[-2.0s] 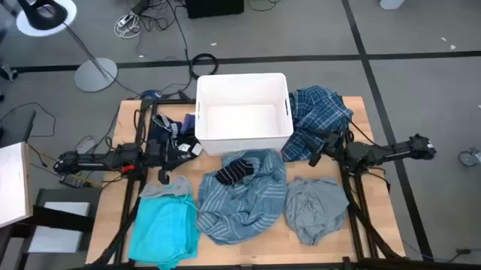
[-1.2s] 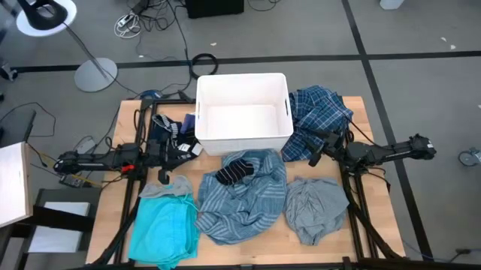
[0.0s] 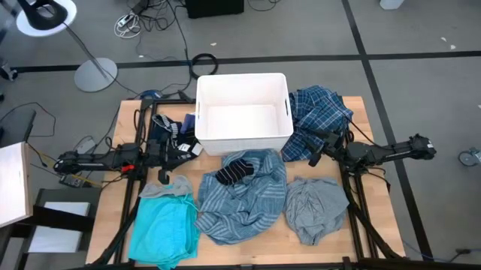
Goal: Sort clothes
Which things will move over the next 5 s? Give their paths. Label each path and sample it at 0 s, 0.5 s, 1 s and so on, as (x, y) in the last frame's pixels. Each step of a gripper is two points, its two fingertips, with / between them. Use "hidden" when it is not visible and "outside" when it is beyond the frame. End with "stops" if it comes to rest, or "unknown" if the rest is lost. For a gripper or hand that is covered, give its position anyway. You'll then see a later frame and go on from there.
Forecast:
purple ankle sock: (190, 124) (190, 124) (190, 124) (190, 124) (190, 124) (190, 124) (190, 124) (190, 124) (190, 124) (191, 119) (190, 90)
robot's left gripper: (188, 154)/(188, 160) (188, 154)/(188, 160) (189, 156)/(188, 161) (186, 153)/(184, 157) (172, 124)/(175, 128) (178, 116)/(183, 120) (172, 120)/(177, 122) (185, 122)/(188, 124) (188, 122)/(188, 122) (183, 116)/(183, 116) (178, 88)/(178, 88)

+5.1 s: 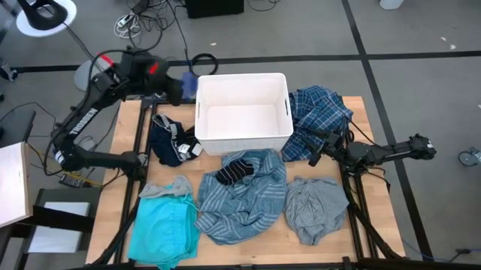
purple ankle sock: (189, 85) (218, 107) (229, 131) (229, 131) (229, 131) stops
robot's left gripper: (184, 83)/(184, 83) (215, 85)/(216, 86) (220, 96)/(222, 101) (224, 127)/(226, 134) (227, 158)/(228, 164) (225, 167)/(226, 173) (229, 175)/(229, 177) (241, 171)/(242, 171) (239, 173)/(239, 179) (234, 172)/(235, 177) (244, 169)/(244, 169)

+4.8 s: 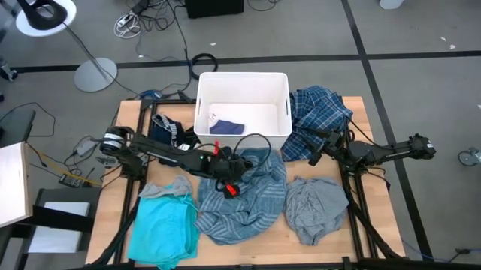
black striped sock: (238, 169) (242, 164) (242, 111) (235, 126) (237, 130) stops
robot's left gripper: (240, 172)/(240, 172) (248, 158)/(248, 158) (241, 104)/(242, 105) (232, 102)/(234, 106) (207, 108)/(208, 113) (189, 131)/(190, 135) (192, 148)/(193, 151) (190, 149)/(192, 152) (185, 149)/(187, 152) (184, 154)/(187, 156) (166, 134)/(169, 136)
robot's right gripper: (302, 136)/(308, 128) (302, 136)/(308, 128) (302, 136)/(308, 128) (302, 136)/(308, 128) (302, 136)/(308, 128) (302, 138)/(306, 130) (306, 147)/(306, 137) (293, 166)/(294, 157) (294, 172)/(295, 163) stops

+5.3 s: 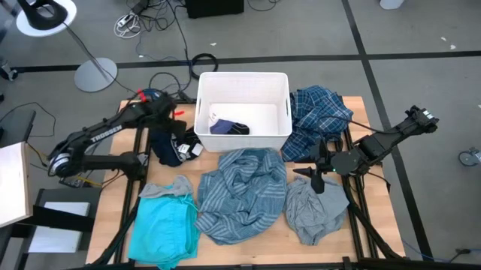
navy boxer briefs: (171, 143) (171, 143) (171, 144) (177, 137) (190, 116) (203, 96) (233, 98) (225, 106) (226, 116) (228, 124) (228, 124)
robot's left gripper: (170, 126)/(174, 127) (173, 128)/(176, 129) (184, 131)/(184, 131) (178, 131)/(178, 131) (176, 112)/(176, 112) (196, 68)/(196, 68) (225, 67)/(225, 68) (224, 73)/(226, 77) (211, 91)/(214, 96) (204, 93)/(208, 98) (193, 115)/(196, 119)
robot's right gripper: (294, 171)/(294, 163) (293, 172)/(294, 164) (288, 175)/(289, 167) (284, 179)/(285, 171) (281, 181)/(283, 173) (279, 178)/(282, 170) (279, 178)/(281, 170) (279, 178)/(281, 170) (279, 178)/(281, 170) (278, 178)/(281, 170) (291, 182)/(294, 175)

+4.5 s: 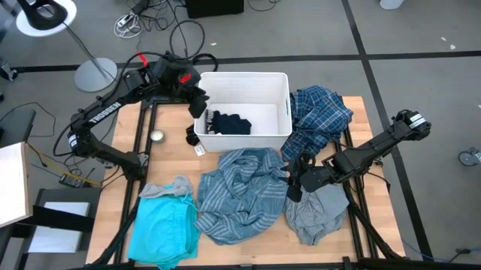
gray boxer shorts: (316, 208) (316, 208) (316, 208) (316, 208) (314, 202) (297, 163) (261, 97) (257, 88) (250, 110) (254, 129) (254, 129)
robot's left gripper: (204, 93)/(208, 98) (193, 115)/(196, 119) (187, 127)/(190, 131) (189, 139)/(192, 143) (195, 146)/(197, 150) stops
robot's right gripper: (278, 178)/(281, 170) (291, 182)/(294, 175) (309, 196)/(313, 190) (306, 203)/(307, 201) (313, 180)/(313, 180) (283, 118)/(283, 118) (285, 5)/(285, 5) outside (249, 62)/(249, 62) (241, 116)/(244, 113) (238, 123)/(245, 116)

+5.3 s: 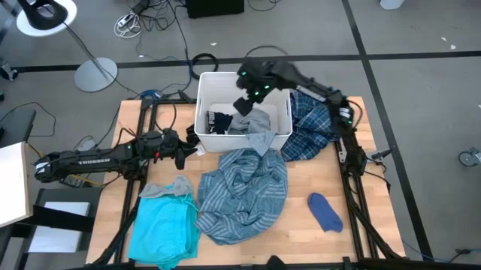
robot's right gripper: (241, 109)/(249, 102) (259, 116)/(265, 108) (260, 116)/(260, 115) (259, 118)/(259, 118) (264, 130)/(264, 130) (271, 115)/(271, 115) (268, 85)/(268, 85) (278, 89)/(278, 89) (265, 118)/(265, 118) (266, 145)/(267, 145) (295, 170)/(295, 170)

